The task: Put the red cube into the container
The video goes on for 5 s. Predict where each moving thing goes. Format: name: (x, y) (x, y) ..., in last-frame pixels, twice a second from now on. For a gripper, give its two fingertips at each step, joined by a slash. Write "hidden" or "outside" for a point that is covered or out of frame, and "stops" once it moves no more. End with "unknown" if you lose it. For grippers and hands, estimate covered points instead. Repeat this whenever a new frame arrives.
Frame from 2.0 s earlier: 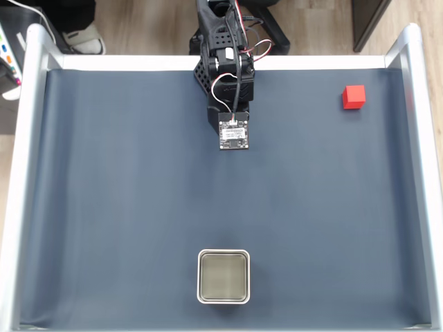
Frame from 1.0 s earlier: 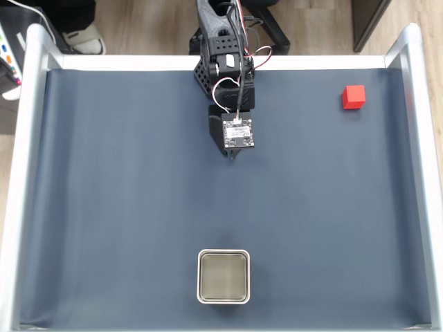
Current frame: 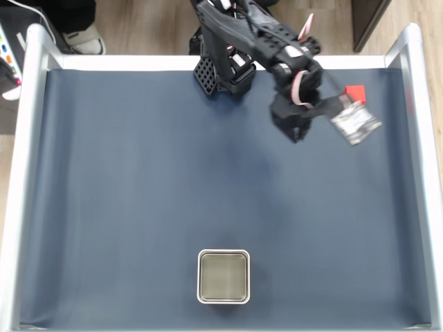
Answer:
red cube: (354, 97) (354, 97) (354, 97) (354, 97) (354, 97) (354, 97) (356, 98) (348, 109) (314, 160) (273, 209) (234, 252)
gripper: (299, 137)/(299, 137) (344, 101)/(346, 96) (346, 93)/(349, 75) (353, 98)/(355, 78) (357, 107)/(359, 87) (353, 107)/(355, 90) (360, 105)/(361, 94) (353, 114)/(357, 103) (317, 164)/(327, 156) (265, 215)/(278, 211) (227, 256)/(242, 255)

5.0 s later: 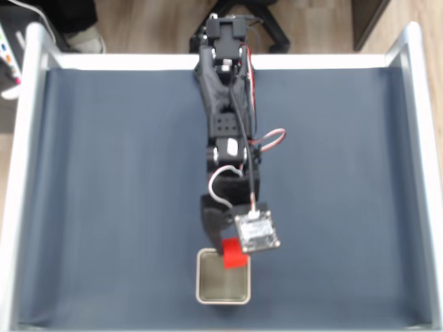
red cube: (234, 252) (228, 270) (224, 273) (228, 271) (231, 268) stops
gripper: (227, 256)/(242, 255) (219, 272)/(234, 272) (216, 275)/(230, 276) (216, 278)/(230, 279) (216, 280)/(234, 281) (211, 281)/(232, 283) (209, 281)/(209, 281) (211, 238)/(211, 238) (224, 182)/(224, 182) (223, 159)/(223, 159) (221, 150)/(221, 150)

